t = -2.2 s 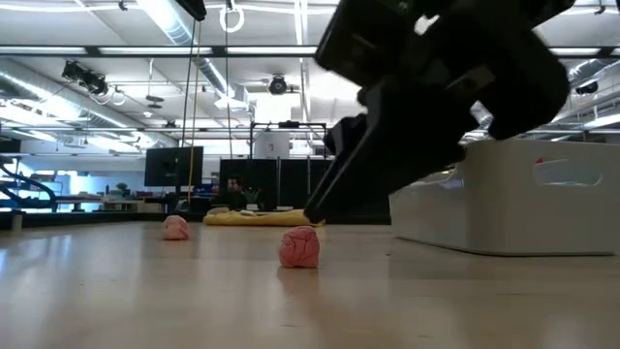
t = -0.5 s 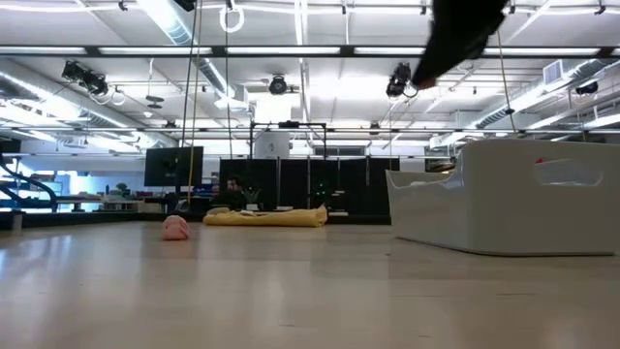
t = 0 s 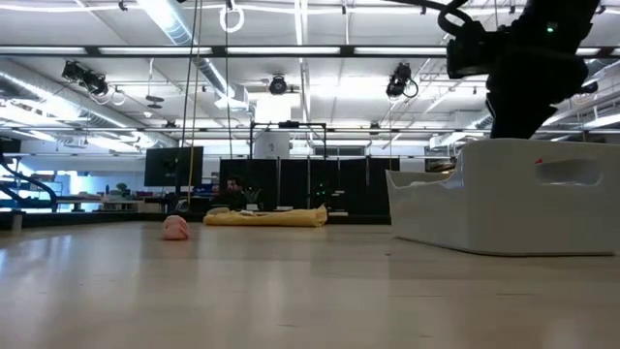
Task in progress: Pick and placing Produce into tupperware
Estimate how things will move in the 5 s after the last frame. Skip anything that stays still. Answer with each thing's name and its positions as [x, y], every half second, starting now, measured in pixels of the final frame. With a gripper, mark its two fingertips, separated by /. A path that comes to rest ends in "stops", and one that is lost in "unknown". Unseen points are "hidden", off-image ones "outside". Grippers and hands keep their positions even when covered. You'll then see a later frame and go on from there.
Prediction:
pink brain-shaped toy: [175, 228] [175, 228] [175, 228] [175, 228] [175, 228] [175, 228] [175, 228] [175, 228] [184, 223] [246, 175] [356, 65]
robot's left gripper: [185, 2]/outside [184, 3]/outside [191, 48]/[193, 48] [182, 73]/[177, 82] [125, 79]/[132, 71] [160, 134]/[162, 115] [191, 162]/[195, 151] [184, 222]/[187, 222] [176, 238]/[179, 240] [258, 178]/[260, 176] [392, 72]/[396, 69]
robot's right gripper: [488, 168]/[488, 167] [465, 167]/[468, 165] [414, 148]/[421, 149] [414, 148]/[420, 149] [414, 149]/[419, 148] [409, 150]/[416, 150] [408, 150]/[416, 150] [408, 150]/[416, 150] [408, 150]/[416, 150] [416, 92]/[422, 99] [427, 48]/[434, 57]

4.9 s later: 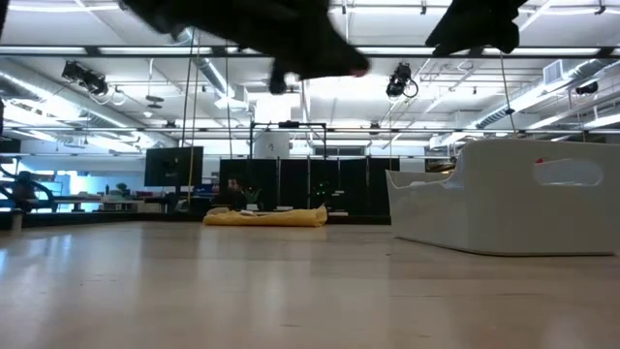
robot's left gripper: [362, 67]/[365, 64] [470, 172]/[476, 169] [443, 133]/[460, 124] [274, 12]/[277, 2] outside [180, 67]/[176, 52] [181, 81]/[179, 70] [173, 52]/[173, 41] [163, 58]/[163, 47] [161, 62]/[161, 53] [147, 49]/[146, 37]
robot's right gripper: [427, 44]/[434, 53] [429, 56]/[435, 64] [432, 60]/[438, 68] [458, 28]/[459, 39] [488, 7]/[488, 19] [484, 43]/[485, 54] [500, 62]/[503, 71] [512, 84]/[515, 91] [533, 14]/[524, 32] outside outside

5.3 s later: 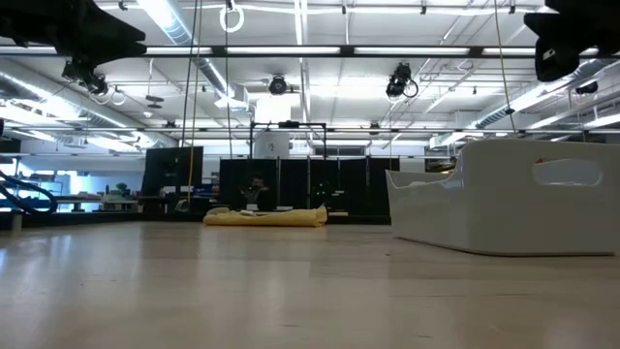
robot's left gripper: [147, 49]/[146, 37] [152, 58]/[152, 46] [158, 86]/[158, 74] [159, 81]/[152, 69] [153, 90]/[142, 79] stops
robot's right gripper: outside/[528, 16] [543, 15]/[522, 31] [516, 41]/[502, 54] [515, 52]/[501, 67] stops

